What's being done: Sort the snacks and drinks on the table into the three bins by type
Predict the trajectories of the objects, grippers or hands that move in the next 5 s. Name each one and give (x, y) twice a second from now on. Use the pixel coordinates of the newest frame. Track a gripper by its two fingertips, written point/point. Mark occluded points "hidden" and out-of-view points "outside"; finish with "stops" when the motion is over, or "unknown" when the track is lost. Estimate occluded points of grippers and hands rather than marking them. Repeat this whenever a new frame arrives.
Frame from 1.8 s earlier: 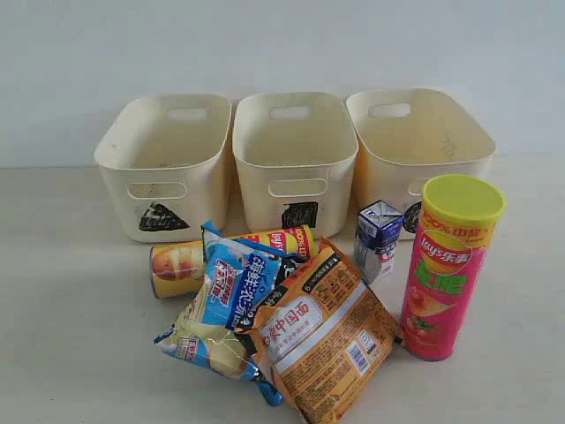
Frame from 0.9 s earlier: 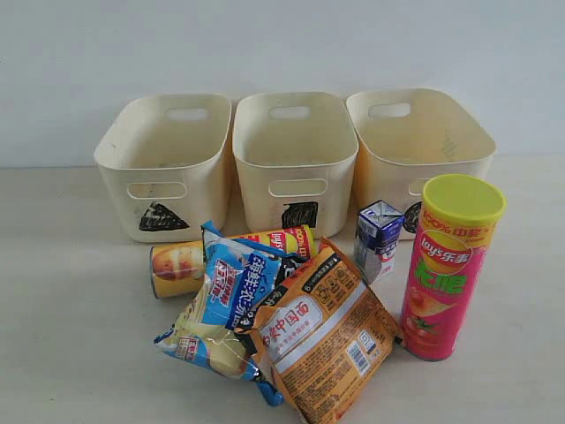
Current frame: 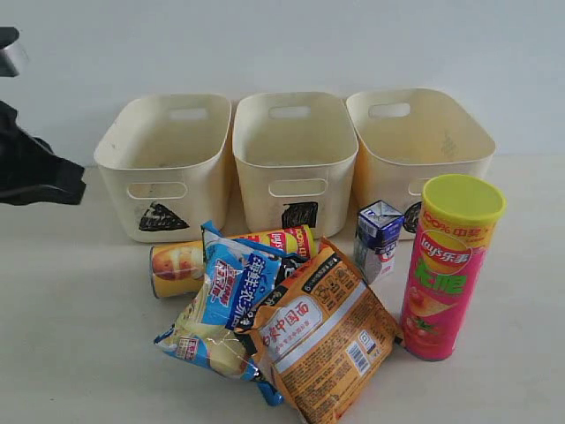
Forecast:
blue noodle packet: (234, 309) (234, 309) (234, 309) (234, 309) (234, 309) (235, 306) (234, 278) (231, 217) (251, 149) (278, 93) (324, 74)
orange noodle packet: (321, 333) (321, 333) (321, 333) (321, 333) (321, 333) (323, 334) (326, 334) (324, 345) (323, 350) stops
yellow chip can: (232, 261) (232, 261) (232, 261) (232, 261) (232, 261) (232, 257) (231, 253) (230, 248) stops
robot's left gripper: (79, 196)/(83, 197) (134, 249)/(146, 246) (154, 281)/(191, 275) (193, 295)/(232, 288) (209, 305)/(248, 296) (221, 306)/(259, 301) (237, 275)/(252, 273) (234, 212)/(248, 209) (249, 155)/(262, 150) (292, 80)/(307, 73) (358, 35)/(378, 31)

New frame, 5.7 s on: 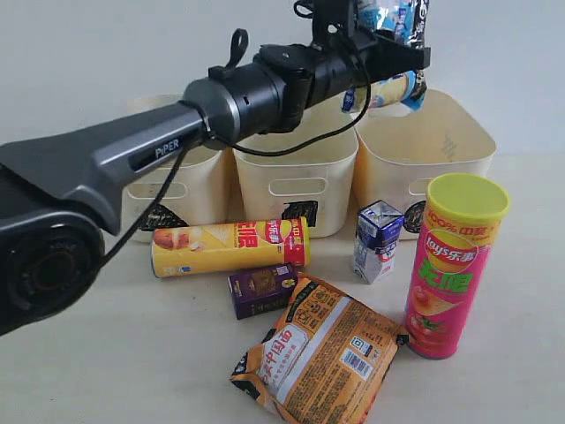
blue noodle packet: (388, 46) (405, 128) (421, 157) stops
robot's left gripper: (384, 45)/(404, 45) (381, 68)/(420, 71) (387, 46)/(429, 54) (419, 69)/(421, 72) (381, 130)/(383, 132) (369, 118)/(371, 120) (328, 183)/(330, 185) (301, 269)/(303, 271) (226, 353)/(228, 354) (204, 329)/(256, 352) (222, 348)/(274, 363)

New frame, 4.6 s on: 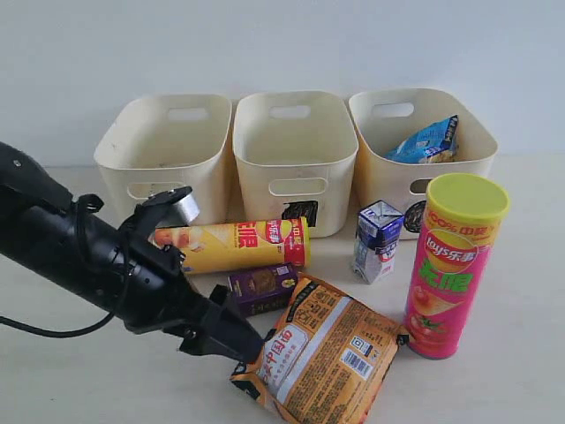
orange noodle packet: (321, 353) (321, 353) (321, 353) (343, 363) (355, 364) (349, 358) (340, 350) (337, 342) (331, 331) (299, 314) (295, 315)
pink chip can: (451, 266) (451, 266) (451, 266) (460, 262) stops
robot's left gripper: (205, 332)/(259, 354) (228, 346)/(280, 359) (251, 354)/(300, 359) (287, 370)/(339, 386) (307, 369)/(325, 371) (299, 352)/(301, 352) (309, 321)/(311, 320) (298, 352)/(300, 351) (295, 282)/(297, 281) (257, 261)/(266, 257) (201, 240)/(239, 233)

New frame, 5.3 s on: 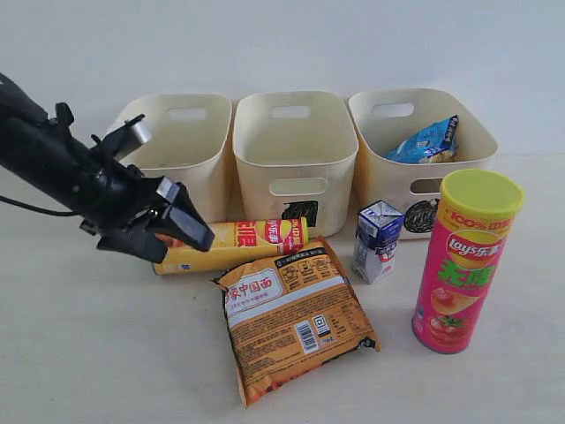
orange noodle packet: (293, 316) (293, 316) (294, 316) (302, 315) (312, 314) (327, 300) (326, 251) (315, 140) (334, 48) (370, 43) (391, 62)
robot's left gripper: (168, 257)/(210, 245) (179, 320)/(223, 300) (212, 324)/(262, 307) (251, 343)/(297, 320) (272, 335)/(293, 323) (290, 327)/(306, 314) (292, 266)/(304, 253) (279, 155)/(290, 137) (301, 69)/(316, 50) (347, 57)/(368, 45) (372, 72)/(395, 68)

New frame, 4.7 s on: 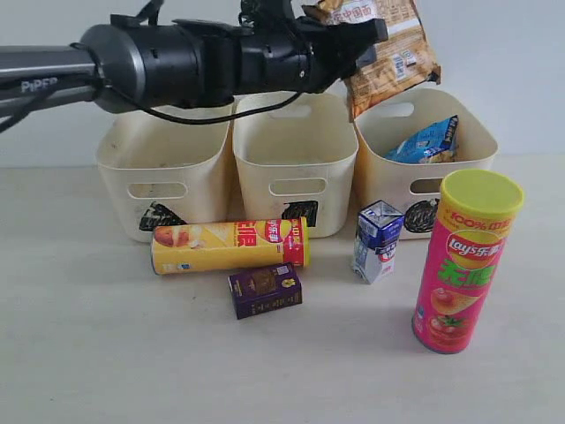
blue noodle packet: (424, 160) (424, 160) (424, 162) (421, 172) stops
orange noodle packet: (378, 46) (399, 72) (392, 101) (389, 130) (384, 130) stops
robot's left gripper: (356, 63)/(378, 53) (376, 87)/(399, 85) (369, 104)/(394, 104) (355, 86)/(416, 94) (396, 42)/(399, 43) (408, 100)/(411, 102) (342, 168)/(343, 171) (276, 255)/(277, 258) (260, 304)/(267, 349) (248, 294)/(262, 356) (245, 302)/(254, 363)

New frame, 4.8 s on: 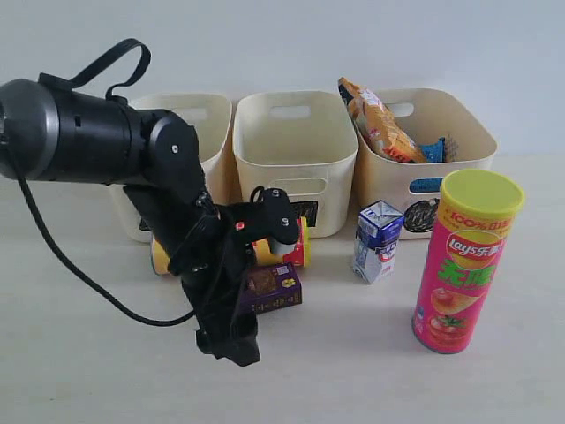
purple drink carton: (266, 291) (266, 291) (266, 291) (273, 288) (301, 297) (302, 297) (302, 297) (302, 297) (303, 298) (315, 279) (328, 218)
robot's left gripper: (243, 298)/(252, 360) (241, 303)/(249, 364) (229, 322)/(230, 326) (228, 308)/(229, 312) (276, 327)/(277, 331) (280, 270)/(301, 315) (275, 270)/(313, 316) (276, 287)/(318, 333) (282, 297)/(307, 323) (293, 304)/(314, 337) (294, 218)/(320, 253)

